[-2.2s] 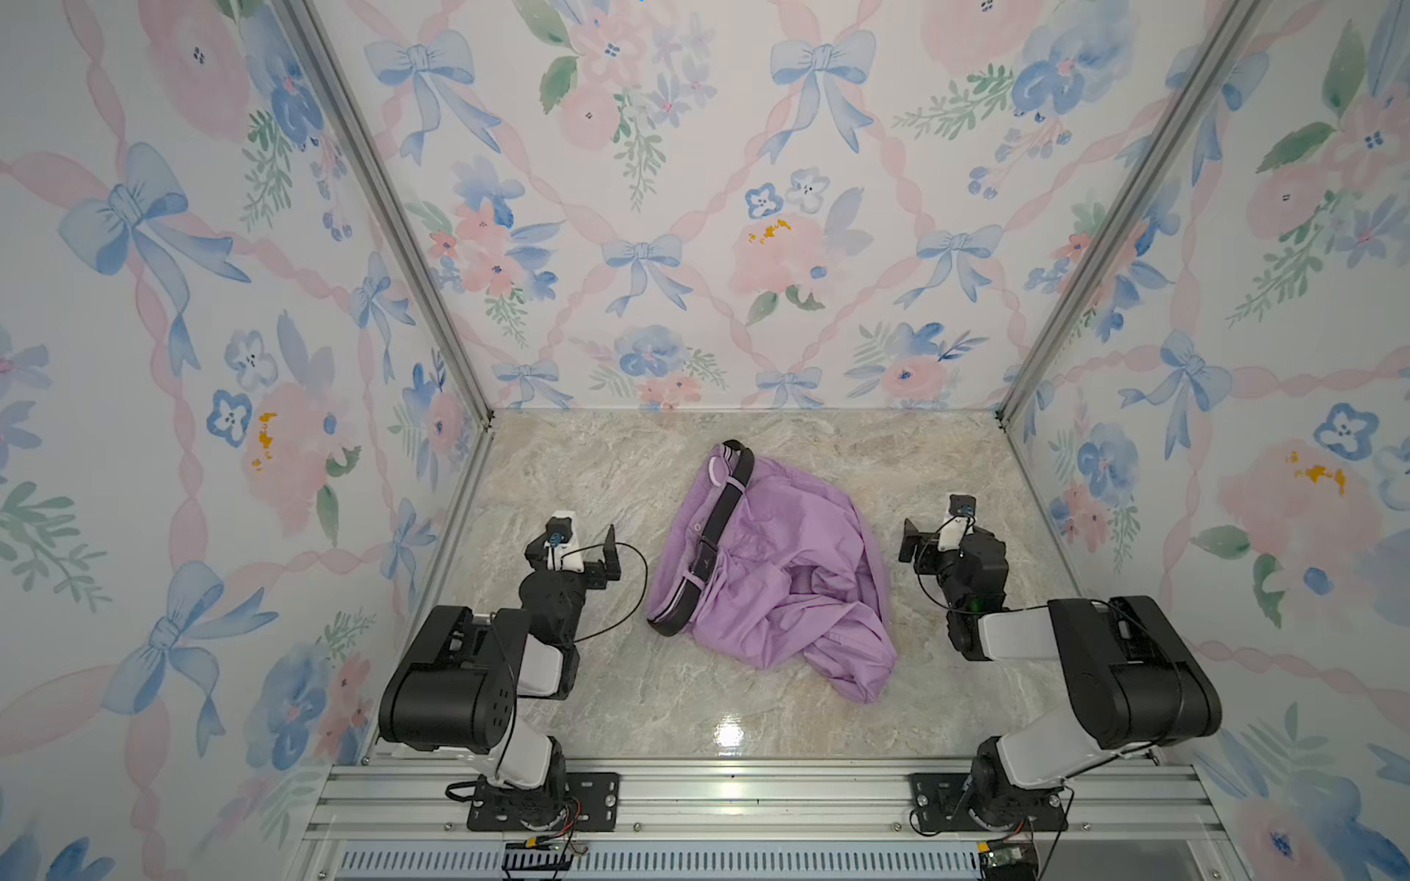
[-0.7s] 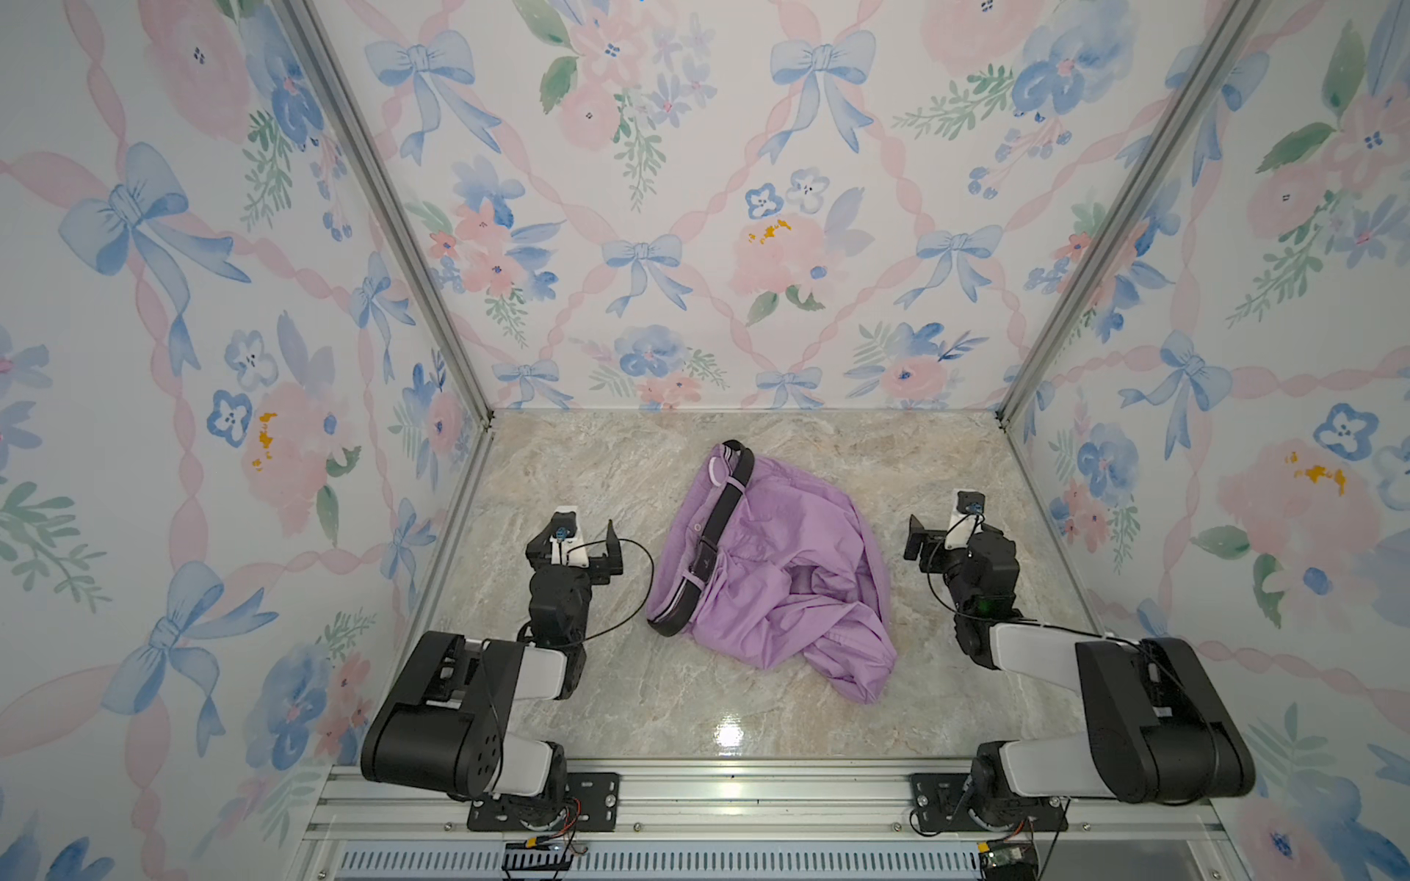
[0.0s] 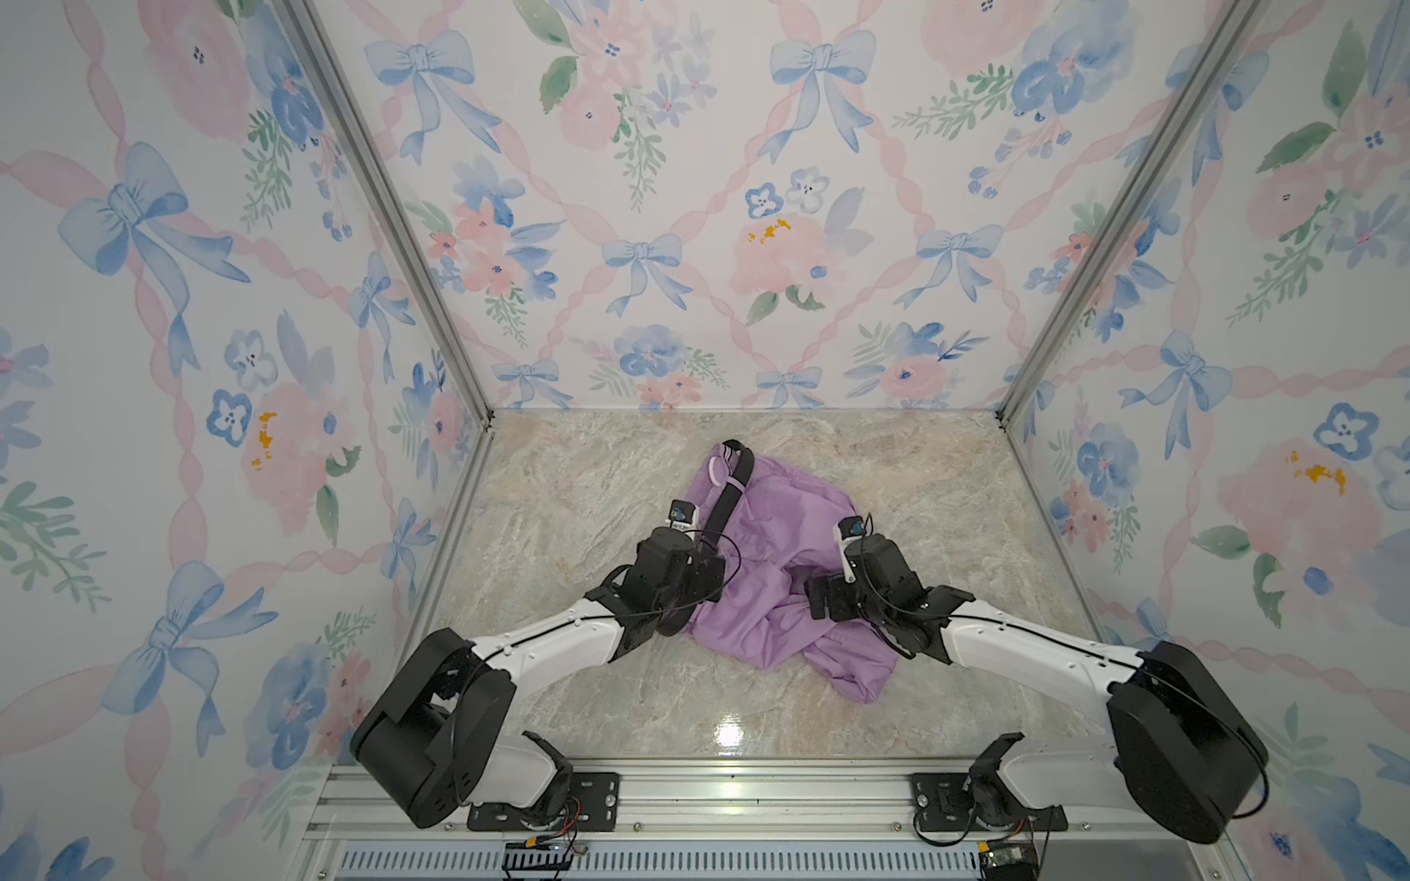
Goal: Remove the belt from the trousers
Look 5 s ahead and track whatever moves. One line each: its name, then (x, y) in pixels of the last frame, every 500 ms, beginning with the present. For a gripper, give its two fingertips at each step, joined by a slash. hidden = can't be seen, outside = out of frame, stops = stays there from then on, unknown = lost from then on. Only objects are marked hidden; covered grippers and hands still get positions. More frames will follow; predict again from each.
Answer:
black belt: (707, 542) (720, 531) (740, 519) (760, 508) (755, 516) (741, 522) (732, 488) (763, 464) (786, 494) (781, 507) (793, 440)
purple trousers: (782, 570) (780, 573) (764, 564) (749, 556) (741, 564) (736, 573) (732, 576) (749, 583) (757, 596) (732, 608) (733, 590)
robot's left gripper: (669, 548)/(721, 560) (712, 569)/(714, 570) (778, 484)/(781, 487) (758, 531)/(761, 534) (757, 554)/(760, 557) (743, 553)/(746, 555) (708, 493)/(743, 520) (683, 457)/(720, 468) (757, 512)/(785, 526) (726, 491)/(728, 492) (730, 502)/(731, 502)
robot's right gripper: (806, 586)/(857, 576) (797, 626)/(847, 622) (710, 604)/(748, 601) (819, 580)/(876, 543) (789, 555)/(817, 505) (752, 533)/(761, 498) (757, 508)/(769, 488) (828, 485)/(853, 476) (798, 535)/(819, 519) (817, 534)/(840, 520) (829, 496)/(854, 487)

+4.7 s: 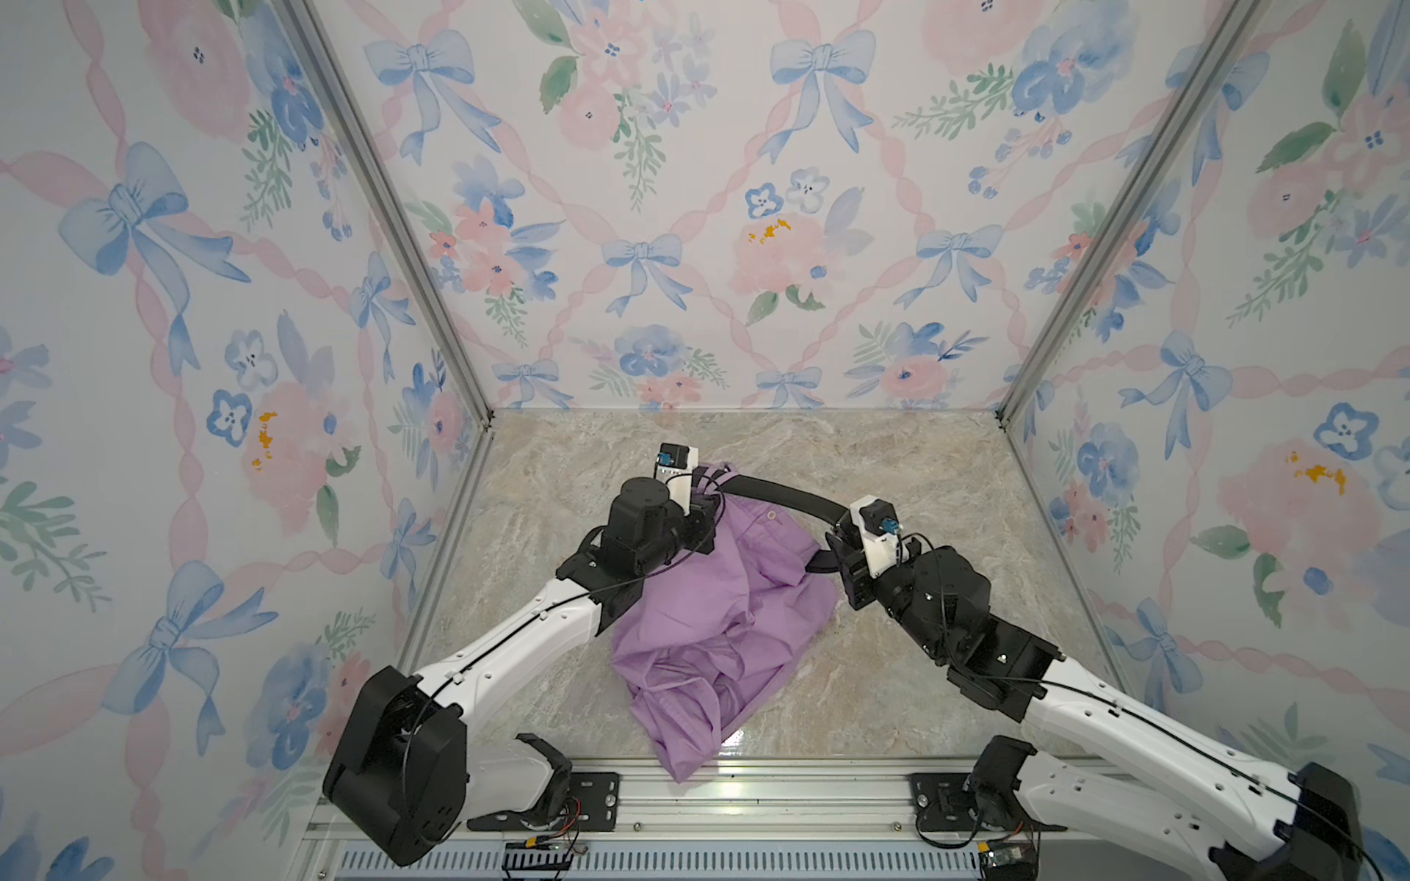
black belt: (778, 504) (800, 407) (827, 319) (843, 282) (817, 354) (789, 434) (767, 500) (771, 505) (787, 483) (787, 486) (774, 475)
purple trousers: (718, 612) (741, 579) (747, 515) (751, 478) (742, 512) (733, 551) (725, 583) (727, 593) stops
robot's left gripper: (716, 499)/(717, 499) (744, 438)/(746, 438) (765, 311)/(766, 311) (787, 255)/(788, 255) (713, 529)/(735, 535) (679, 503)/(721, 524) (702, 498)/(746, 534) (735, 465)/(773, 508) (768, 413)/(770, 414) (756, 469)/(758, 471) (758, 464)/(760, 466)
robot's right gripper: (828, 533)/(852, 520) (843, 426)/(871, 420) (886, 345)/(918, 340) (901, 301)/(933, 298) (833, 503)/(854, 496) (801, 506)/(820, 493) (797, 540)/(814, 526) (793, 553)/(806, 534) (792, 481)/(819, 459) (801, 551)/(850, 513) (762, 472)/(808, 440)

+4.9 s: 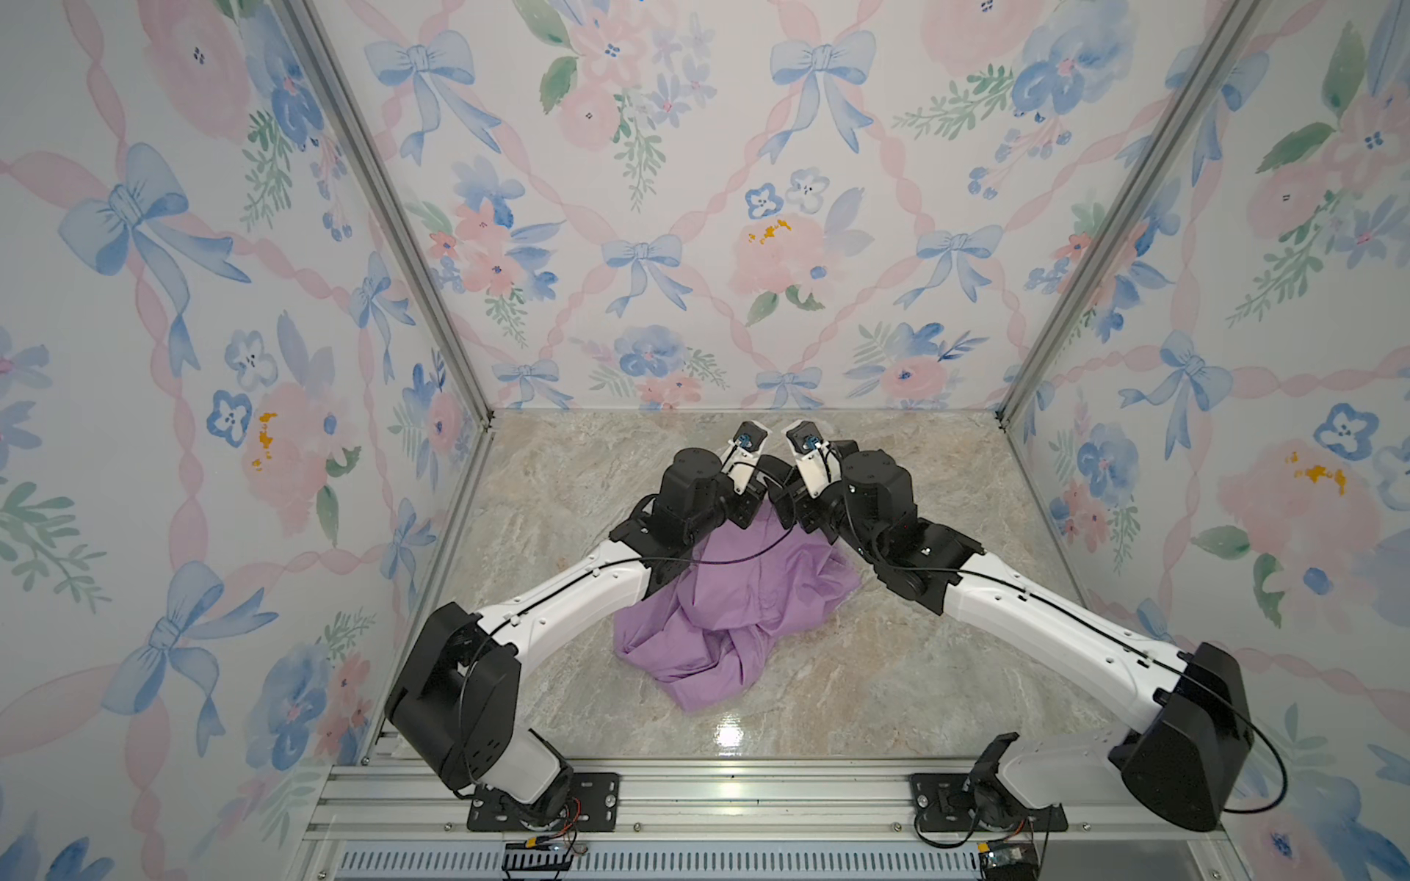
black belt: (775, 480) (764, 444) (759, 445) (752, 456) (755, 453) (759, 432) (758, 448) stops
robot's left gripper: (760, 464)/(762, 466) (727, 446)/(769, 463) (691, 470)/(726, 468) (703, 452)/(750, 474) (736, 402)/(761, 416) (753, 404)/(755, 406) (750, 407)/(753, 409) (755, 425)/(757, 427) stops
robot's right gripper: (765, 480)/(816, 445) (769, 419)/(777, 416) (826, 397)/(833, 399) (778, 431)/(786, 429) (765, 441)/(772, 436) (766, 410)/(773, 405) (759, 454)/(800, 423) (778, 465)/(819, 445) (767, 456)/(790, 444) (770, 455)/(791, 445) (778, 458)/(804, 447)

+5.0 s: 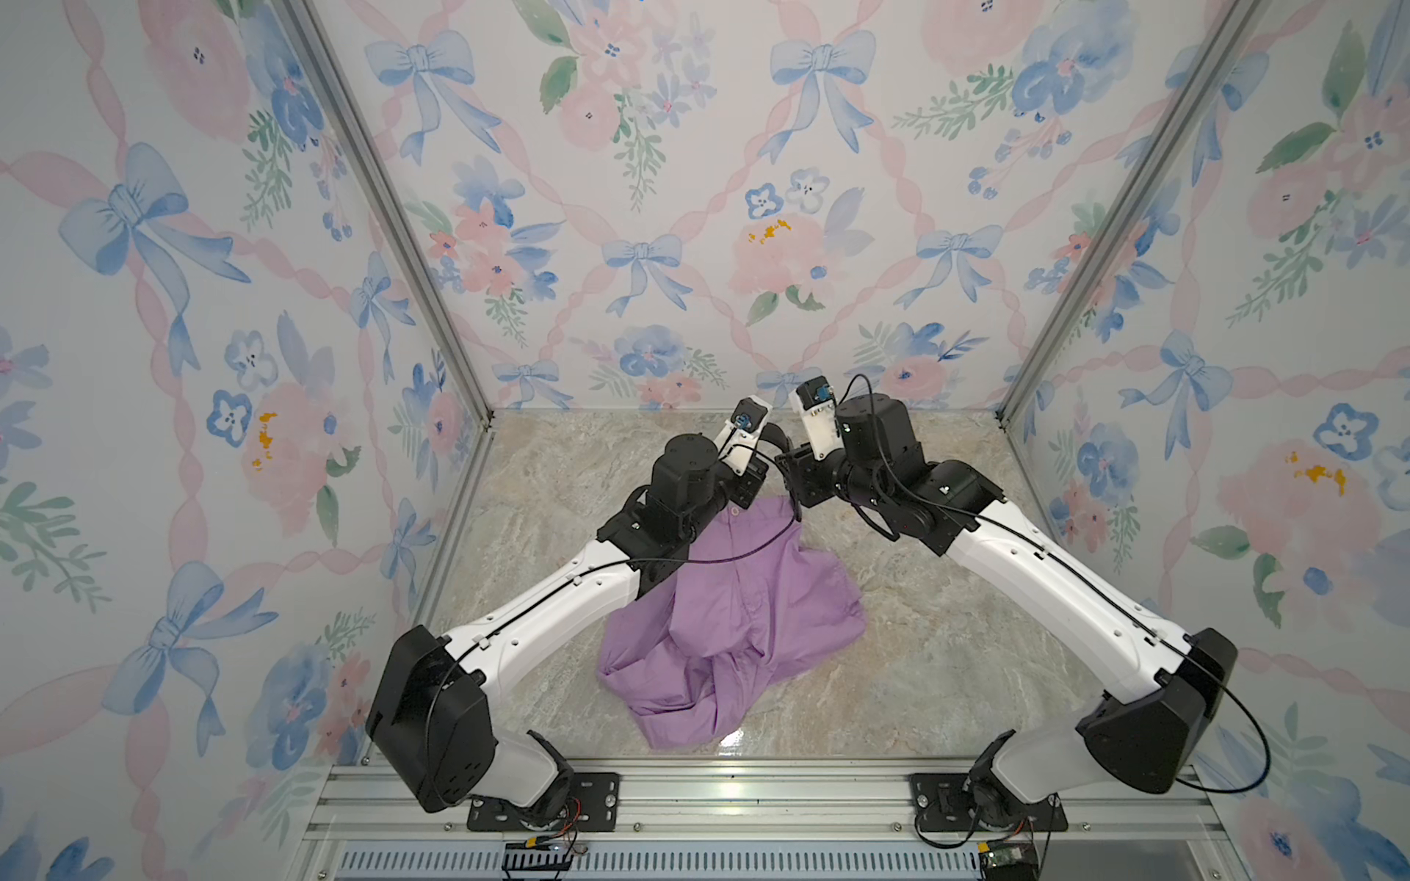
black belt: (762, 454) (761, 454) (760, 454) (760, 454) (760, 454) (760, 455) (760, 459) (757, 464) (750, 465) (744, 469) (737, 472)
robot's right gripper: (778, 459)/(804, 448) (781, 455)/(799, 448) (782, 455)/(789, 452) (775, 458)/(794, 452) (777, 454)/(790, 449) (773, 457)/(787, 452) (775, 460)/(782, 458) (774, 465)/(779, 463) stops

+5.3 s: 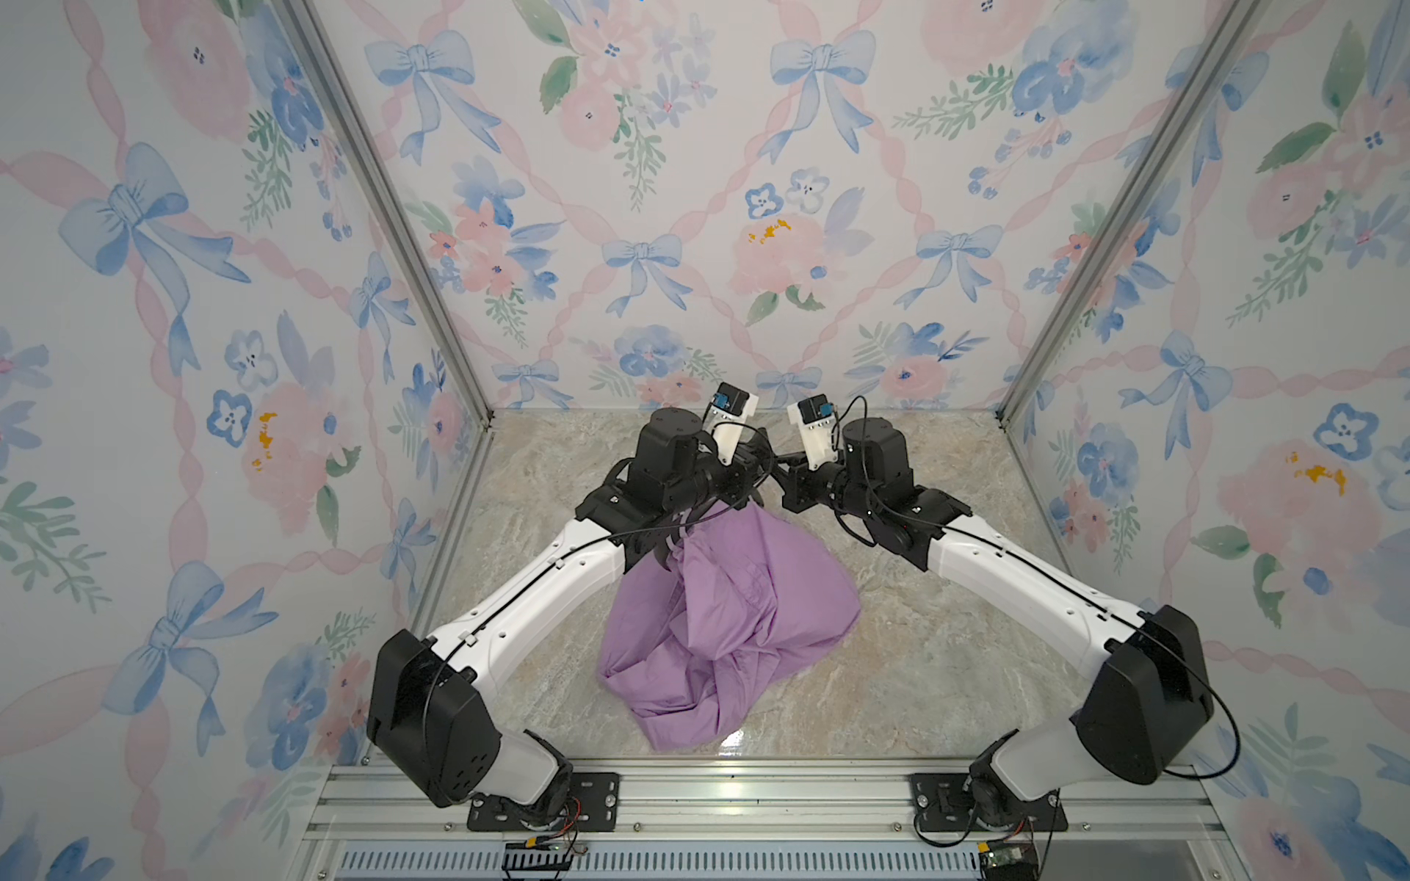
robot's left gripper: (764, 449)/(766, 450) (758, 441)/(760, 442) (756, 438)/(759, 439) (753, 434)/(755, 435) (752, 431)/(754, 432) (750, 429)/(753, 430) (751, 418)/(753, 419) (754, 418)/(756, 419) (759, 426)/(761, 428) (728, 450)/(757, 480) (772, 394)/(806, 447)
robot's right gripper: (769, 466)/(771, 465) (761, 464)/(767, 462) (761, 462)/(764, 461) (757, 461)/(760, 460) (756, 463)/(760, 461) (756, 462)/(760, 461) (757, 457)/(762, 455) (770, 458)/(775, 456) (815, 443)/(819, 442) (829, 452)/(832, 450) (816, 465)/(819, 464)

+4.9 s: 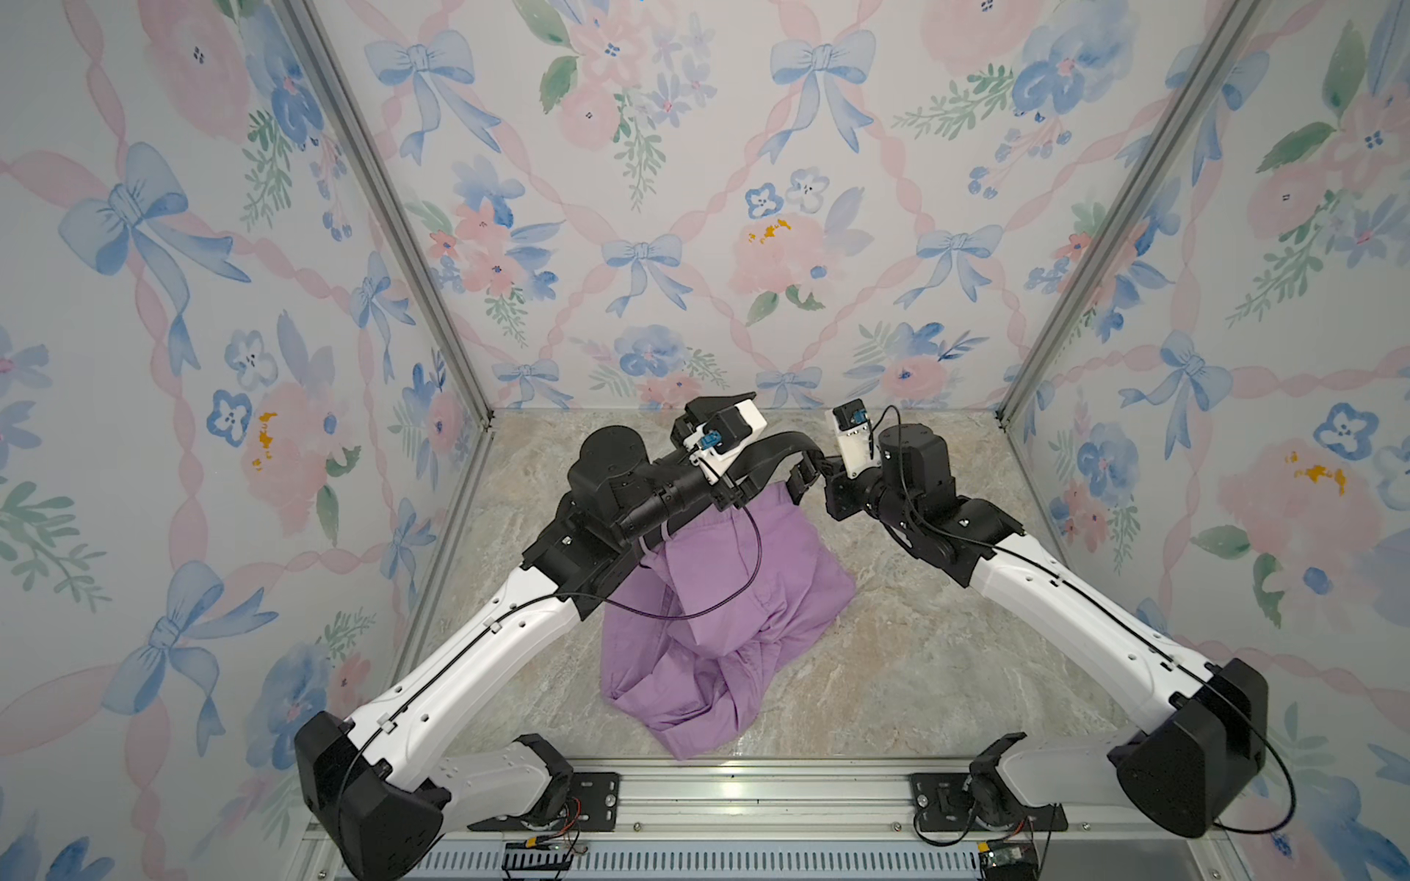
black belt: (745, 467) (754, 476) (758, 485) (749, 487) (740, 489) (733, 489) (732, 486) (734, 480) (782, 436) (718, 449) (732, 485)
robot's left gripper: (754, 398)/(790, 449) (794, 421)/(815, 468) (798, 447)/(799, 449) (797, 450)/(799, 453) (793, 455)/(795, 457) (803, 438)/(804, 440) (800, 428)/(802, 430) (803, 421)/(804, 423) (798, 369)/(800, 372) (726, 383)/(730, 383) (708, 401)/(749, 410)
robot's right gripper: (818, 463)/(821, 462) (817, 469)/(819, 468) (820, 470)/(822, 469) (814, 470)/(822, 468) (811, 468)/(813, 467) (807, 464)/(811, 463) (802, 463)/(808, 461) (803, 469)/(808, 468) (812, 502)/(813, 502) (842, 490)/(844, 490) (877, 497)/(879, 497)

